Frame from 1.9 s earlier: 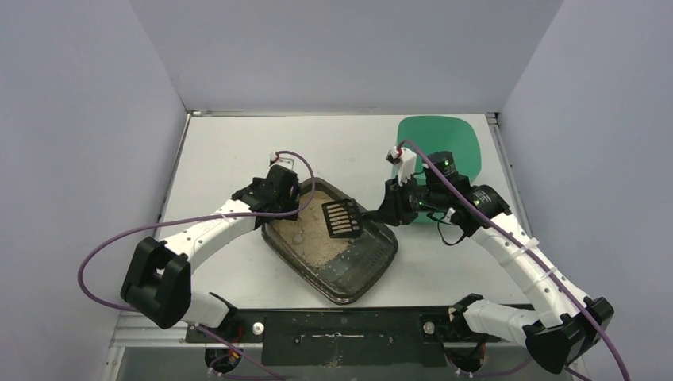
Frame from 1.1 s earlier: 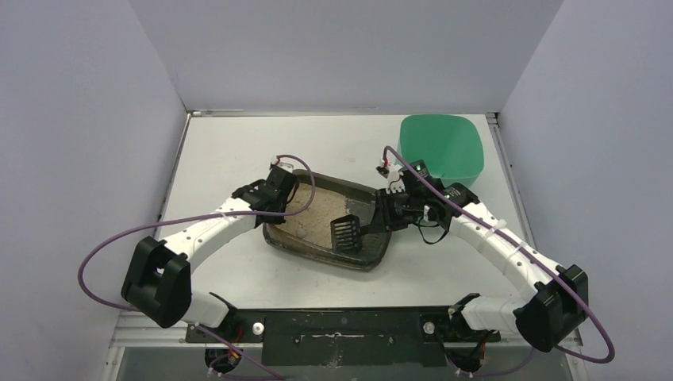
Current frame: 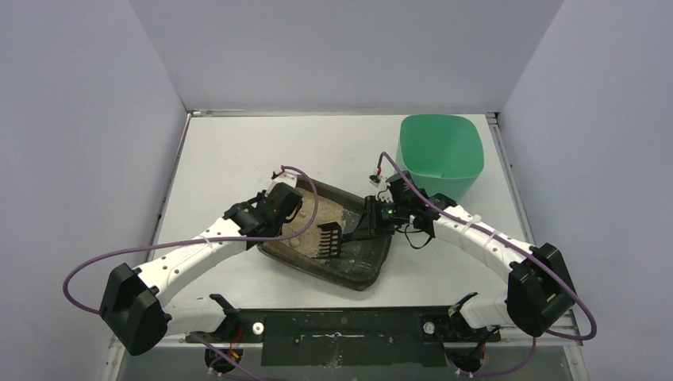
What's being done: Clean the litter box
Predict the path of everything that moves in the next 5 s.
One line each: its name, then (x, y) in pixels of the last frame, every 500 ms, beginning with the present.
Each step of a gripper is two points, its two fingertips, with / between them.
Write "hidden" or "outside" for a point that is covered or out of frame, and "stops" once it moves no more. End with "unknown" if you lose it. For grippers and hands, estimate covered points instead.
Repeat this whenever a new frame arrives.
black slotted litter scoop: (339, 239) (324, 239) (313, 237) (314, 232) (316, 232) (319, 225) (326, 219) (336, 216) (342, 216) stops
robot's left gripper: (264, 219)/(268, 220) (261, 218)/(266, 220) (257, 213)/(262, 215) (258, 207)/(263, 209) (259, 206)/(264, 208) (260, 206)/(265, 208) (260, 207)/(265, 209) (263, 214)/(268, 216) (269, 217)/(274, 219) (270, 217)/(276, 219) (268, 209)/(284, 212)
robot's right gripper: (353, 238)/(357, 239) (329, 241)/(332, 242) (320, 239)/(323, 240) (323, 233)/(325, 235) (326, 234)/(327, 236) (337, 227)/(338, 229) (347, 221)/(348, 223) (362, 224)/(362, 226) (368, 227)/(368, 229) (369, 231)/(369, 232) (373, 225)/(373, 227)

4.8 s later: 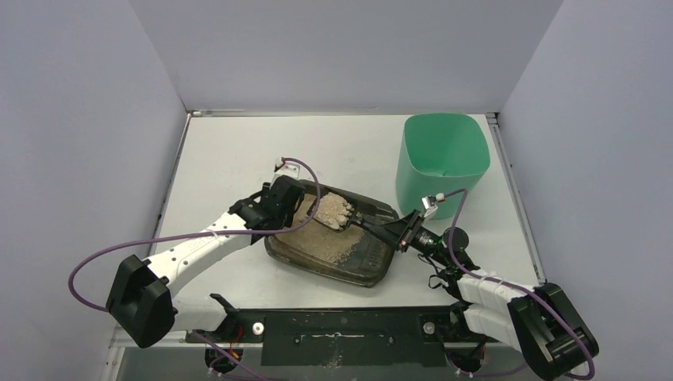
black slotted litter scoop: (345, 216) (346, 214) (346, 211) (347, 209) (346, 208) (351, 195) (364, 175) (390, 155) (415, 136) (443, 132) (469, 141)
robot's left gripper: (271, 211)/(283, 213) (265, 194)/(288, 198) (253, 179)/(289, 181) (252, 182)/(287, 184) (251, 182)/(287, 185) (251, 183)/(286, 185) (250, 183)/(285, 185) (250, 183)/(286, 185) (255, 183)/(291, 187) (265, 186)/(300, 192) (265, 186)/(300, 192)
robot's right gripper: (371, 226)/(371, 228) (371, 228)/(371, 230) (372, 226)/(372, 228) (372, 223)/(372, 225) (373, 221)/(374, 222) (379, 210)/(379, 212) (392, 190)/(392, 191) (412, 164)/(411, 166) (436, 154)/(436, 157) (457, 151)/(459, 155) (477, 158)/(483, 161)

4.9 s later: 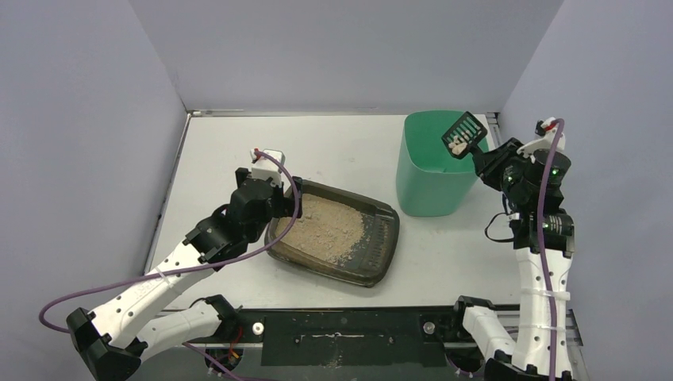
black slotted litter scoop: (469, 141) (468, 139) (467, 137) hidden hidden hidden (411, 121) (367, 148) (352, 195) (358, 218) (361, 221)
robot's left gripper: (265, 186)/(300, 192) (264, 185)/(300, 192) (264, 186)/(299, 192) (264, 186)/(299, 192) (264, 188)/(299, 194) (264, 189)/(298, 194) (265, 193)/(299, 199) (260, 203)/(293, 205) (265, 215)/(289, 215) (271, 218)/(276, 218) (266, 219)/(270, 219)
robot's right gripper: (477, 157)/(482, 160) (473, 164)/(480, 164) (471, 152)/(478, 149) (461, 150)/(467, 146) (438, 158)/(443, 153) (439, 155)/(445, 151) (425, 132)/(432, 128) (381, 164)/(387, 161) (371, 203)/(375, 200) (372, 222)/(376, 221) (380, 216)/(385, 215)

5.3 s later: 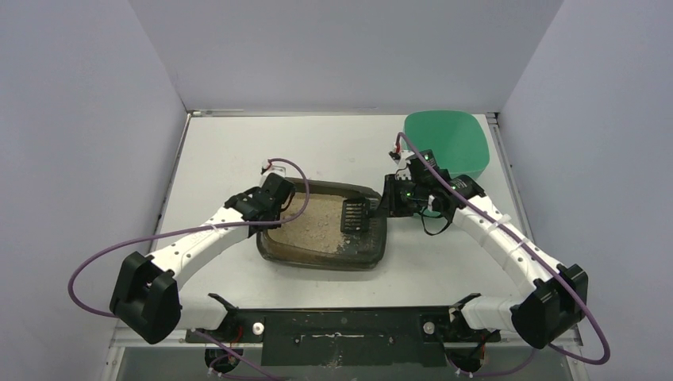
black slotted litter scoop: (362, 215) (350, 220) (331, 221) (311, 217) (303, 217) (305, 220) (319, 219) (333, 218) (335, 220) (341, 217) (341, 216)
robot's left gripper: (263, 218)/(267, 219) (262, 216)/(267, 218) (255, 210)/(260, 211) (258, 205)/(263, 207) (262, 201)/(266, 204) (263, 202)/(268, 205) (265, 203)/(270, 205) (267, 208)/(272, 210) (271, 209)/(279, 211) (264, 201)/(286, 205) (256, 196)/(286, 199)
robot's right gripper: (378, 214)/(383, 214) (368, 221)/(373, 221) (347, 227)/(351, 229) (328, 223)/(331, 224) (316, 223)/(318, 225) (318, 228)/(319, 229) (339, 232)/(340, 233) (357, 229)/(358, 230) (359, 231)/(359, 232) (363, 232)/(364, 233) (365, 231)/(366, 233)

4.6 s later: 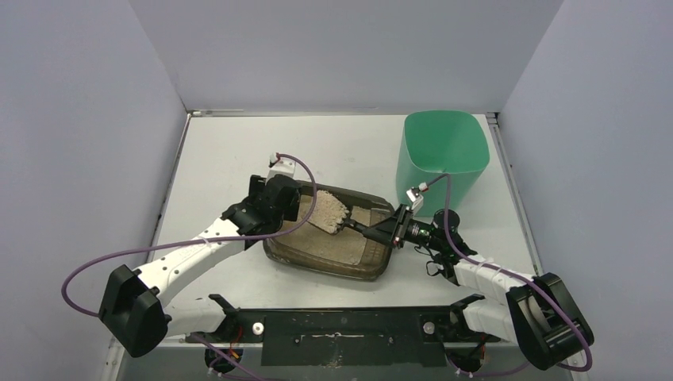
black slotted litter scoop: (340, 217) (341, 215) (343, 214) (340, 214) (340, 214) (341, 215) (344, 214) (344, 210) (360, 171) (397, 137) (448, 130)
robot's left gripper: (262, 199)/(287, 204) (254, 194)/(285, 198) (252, 193)/(284, 196) (250, 193)/(285, 196) (250, 193)/(285, 195) (250, 192)/(285, 195) stops
robot's right gripper: (364, 231)/(364, 232) (366, 230)/(367, 232) (366, 232)/(367, 234) (366, 230)/(367, 232) (366, 229)/(366, 231) (365, 230)/(365, 232) (368, 230)/(368, 232) (369, 227)/(370, 228) (381, 195)/(382, 196) (409, 166)/(410, 169) (448, 159)/(451, 163)

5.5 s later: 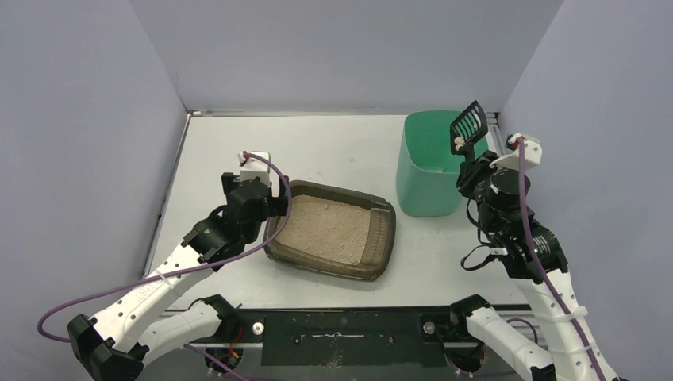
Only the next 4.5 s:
dark litter tray: (329, 231) (329, 231) (329, 231) (329, 231) (329, 231) (329, 231) (329, 230) (327, 226) (316, 210) (311, 205)
black slotted litter scoop: (469, 136) (464, 132) (450, 133) (429, 106) (377, 140) (355, 189) (355, 203) (355, 200) (361, 193) (372, 170)
robot's left gripper: (247, 189)/(283, 192) (248, 189)/(284, 192) (249, 190)/(285, 193) (252, 197)/(287, 199) (255, 218)/(287, 216) (258, 227)/(280, 225) (264, 217)/(280, 215) (269, 219)/(274, 219) (258, 217)/(262, 216) (254, 217)/(259, 216)
robot's right gripper: (465, 164)/(471, 166) (467, 164)/(474, 162) (458, 159)/(463, 154) (442, 143)/(449, 139) (397, 162)/(402, 158) (378, 207)/(382, 203) (378, 218)/(382, 214) (378, 216)/(382, 212) (383, 212)/(387, 208) (394, 196)/(399, 192)

